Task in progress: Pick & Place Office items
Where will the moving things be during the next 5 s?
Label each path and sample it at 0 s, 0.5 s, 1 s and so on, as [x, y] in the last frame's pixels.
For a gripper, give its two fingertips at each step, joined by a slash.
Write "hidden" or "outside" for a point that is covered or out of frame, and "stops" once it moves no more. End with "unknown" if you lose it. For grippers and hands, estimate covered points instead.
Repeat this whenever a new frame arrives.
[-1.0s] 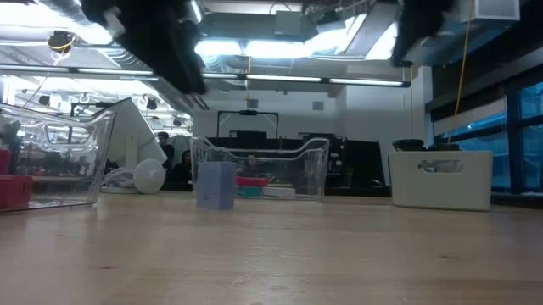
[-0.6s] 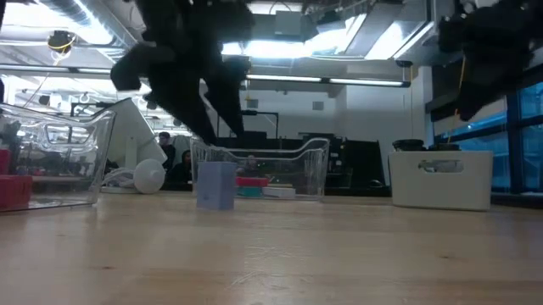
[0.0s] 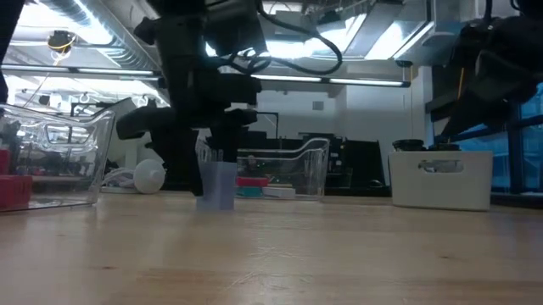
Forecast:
lavender box: [216, 186] [214, 186] [211, 114] [115, 59] [34, 100] [23, 157] [23, 177] stops
robot's left gripper: [231, 183]/[202, 194] [224, 186]/[210, 191] [226, 137]/[218, 137] [126, 60]/[123, 49] [32, 99]/[30, 95] [29, 160]/[32, 160] [29, 164]/[32, 164] [36, 134]/[36, 130] [68, 35]/[42, 10] outside outside
robot's right gripper: [450, 108]/[445, 128] [442, 129]/[435, 146] [430, 133]/[429, 146] [428, 78]/[413, 105] [433, 75]/[415, 104] stops

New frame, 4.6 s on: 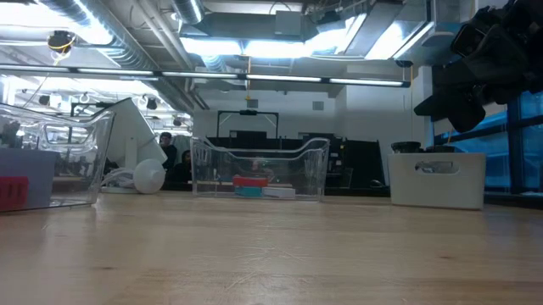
robot's left gripper: outside outside outside [100, 22]/outside [120, 43]/[106, 30] [123, 48]/[110, 34] [122, 47]/[110, 34] [134, 54]/[125, 42] [147, 83]/[152, 78] [144, 86]/[150, 82] [144, 86]/[150, 82]
robot's right gripper: [433, 75]/[415, 104] [433, 75]/[415, 104] [436, 38]/[416, 75] [443, 6]/[420, 49] outside/[422, 31] outside/[427, 27] [428, 15]/[426, 45] [430, 32]/[437, 57] [432, 48]/[442, 69] [421, 89]/[436, 106] [421, 90]/[436, 106]

